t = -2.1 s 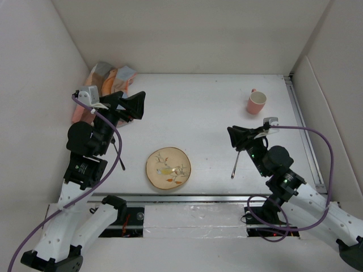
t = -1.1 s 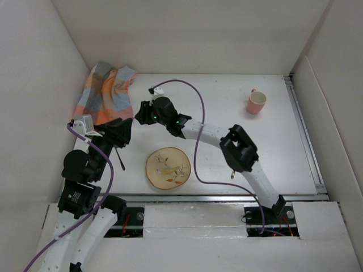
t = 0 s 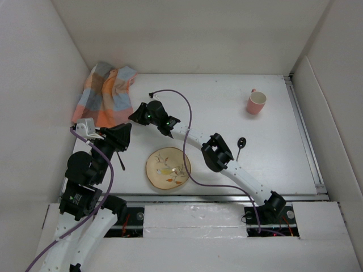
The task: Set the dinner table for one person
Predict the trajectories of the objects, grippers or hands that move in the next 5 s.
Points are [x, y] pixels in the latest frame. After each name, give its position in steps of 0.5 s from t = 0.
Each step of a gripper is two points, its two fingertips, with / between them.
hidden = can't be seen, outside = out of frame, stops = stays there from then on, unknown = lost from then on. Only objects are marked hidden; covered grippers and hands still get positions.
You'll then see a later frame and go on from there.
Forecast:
checkered cloth placemat: [105, 96] [123, 97] [169, 102] [170, 103] [174, 102] [179, 101] [178, 102] [178, 102] [177, 96] [178, 90] [182, 97]
dark metal fork: [117, 152] [122, 153] [140, 158] [143, 158] stops
robot's left gripper: [125, 123]/[130, 123] [134, 122]/[139, 121] [145, 126]/[150, 124] [148, 146]/[156, 141] [151, 121]/[152, 121] [135, 112]/[142, 106] [135, 132]/[140, 126] [138, 125]/[139, 124] [126, 92]/[127, 91] [110, 42]/[110, 41] [134, 59]/[134, 58]
robot's right gripper: [130, 118]/[130, 119] [158, 95]/[158, 95] [215, 93]/[215, 93] [213, 97]/[213, 97] [217, 102]/[217, 102] [221, 119]/[221, 119] [219, 119]/[219, 119] [218, 118]/[218, 118] [223, 110]/[223, 110] [254, 64]/[254, 64] [235, 68]/[235, 68]

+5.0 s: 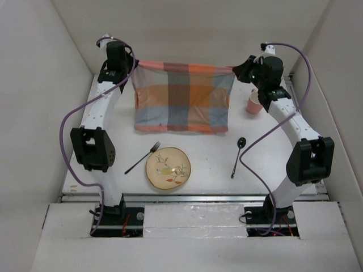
checkered cloth placemat: [183, 97] [190, 72] [192, 106] [191, 109] [191, 112] stops
beige plate with bird pattern: [168, 168] [168, 168] [168, 168] [168, 168] [168, 168] [168, 168] [168, 168] [168, 169] [173, 138] [179, 108] [186, 111]
robot's left gripper: [134, 59]/[134, 58] [135, 64]/[136, 63] [149, 123]/[149, 122] [145, 128]/[146, 128] [138, 136]/[147, 127] [159, 123]/[160, 123] [148, 115]/[153, 115] [145, 123]/[151, 123] [142, 122]/[149, 123] stops
robot's right gripper: [235, 68]/[235, 68] [243, 68]/[243, 68] [238, 122]/[238, 122] [238, 129]/[238, 129] [235, 130]/[244, 133] [203, 154]/[207, 153] [187, 165]/[193, 164] [182, 163]/[182, 163] [190, 158]/[190, 158] [194, 104]/[194, 104] [200, 109]/[200, 109]

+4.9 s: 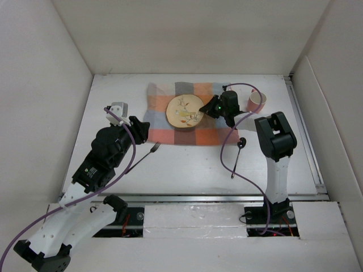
dark metal fork: [143, 158] [143, 158] [143, 158] [143, 158] [143, 158] [143, 158] [143, 158] [143, 158] [150, 157] [161, 154] [171, 152]
robot's left gripper: [141, 122]/[148, 122] [142, 122]/[148, 122] [142, 122]/[148, 122] [146, 130]/[147, 130] [149, 142]/[153, 143] [149, 143]/[153, 145] [151, 152]/[156, 154] [151, 151]/[156, 153] [176, 146]/[180, 148] [170, 148]/[175, 151] [175, 147]/[179, 151]
robot's right gripper: [200, 109]/[200, 109] [200, 110]/[200, 110] [199, 106]/[204, 109] [215, 97]/[218, 98] [229, 118]/[230, 118] [235, 119]/[236, 120] [233, 120]/[234, 120] [233, 120]/[234, 120] [233, 119]/[234, 119] [232, 120]/[233, 120] [231, 121]/[232, 121]

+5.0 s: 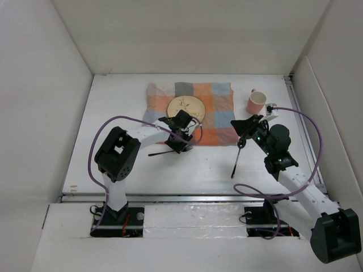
dark metal fork: [171, 151] [172, 155] [172, 148] [162, 124] [158, 114] stops
robot's left gripper: [174, 148]/[179, 152] [178, 150]/[179, 151] [179, 136]/[180, 137] [168, 99]/[169, 99] [158, 103]/[159, 103] [160, 108]/[162, 108] [151, 101]/[170, 100] [142, 104]/[144, 104] [146, 138]/[147, 139] [137, 139]/[140, 141] [137, 139]/[140, 141]
robot's right gripper: [231, 121]/[232, 121] [231, 120]/[232, 120] [232, 120]/[233, 121] [230, 121]/[231, 121] [229, 122]/[230, 122] [227, 122]/[228, 122] [227, 124]/[227, 124] [238, 146]/[242, 147] [234, 147]/[237, 149] [235, 151]/[238, 151] [240, 153]/[243, 154]

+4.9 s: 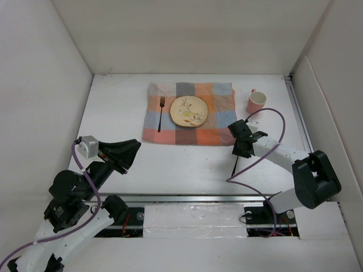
dark metal spoon: [238, 157] [239, 157] [241, 157] [240, 149] [230, 135] [221, 122] [214, 113] stops
robot's left gripper: [137, 139]/[140, 141] [137, 139]/[140, 141] [135, 139]/[139, 141] [130, 135]/[145, 144] [128, 133]/[148, 142] [133, 132]/[154, 141] [134, 132]/[155, 140] [135, 131]/[156, 140] [146, 136]/[147, 136] [140, 133]/[153, 140] [140, 133]/[153, 139]
robot's right gripper: [239, 153]/[242, 154] [235, 153]/[238, 154] [237, 156]/[237, 156] [241, 134]/[241, 134] [218, 111]/[218, 111] [214, 108]/[214, 108] [213, 109]/[213, 109] [212, 109]/[215, 109] [239, 85]/[239, 85] [247, 95]/[254, 96] [249, 96]/[250, 96]

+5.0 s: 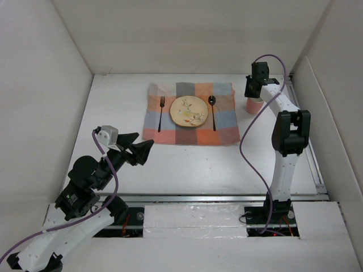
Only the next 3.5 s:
pink mug: [255, 102] [246, 90] [237, 78] [231, 82] [226, 88] stops
robot's left gripper: [140, 133]/[153, 139] [139, 133]/[153, 139] [139, 133]/[153, 139] [139, 133]/[153, 139] [139, 132]/[153, 138] [139, 132]/[153, 138] [130, 129]/[152, 135] [117, 132]/[140, 132]
robot's right gripper: [249, 96]/[250, 96] [253, 96]/[253, 96] [234, 67]/[234, 67] [226, 79]/[226, 79] [222, 82]/[222, 82] [217, 84]/[223, 83] [222, 62]/[240, 62] [268, 105]/[286, 110]

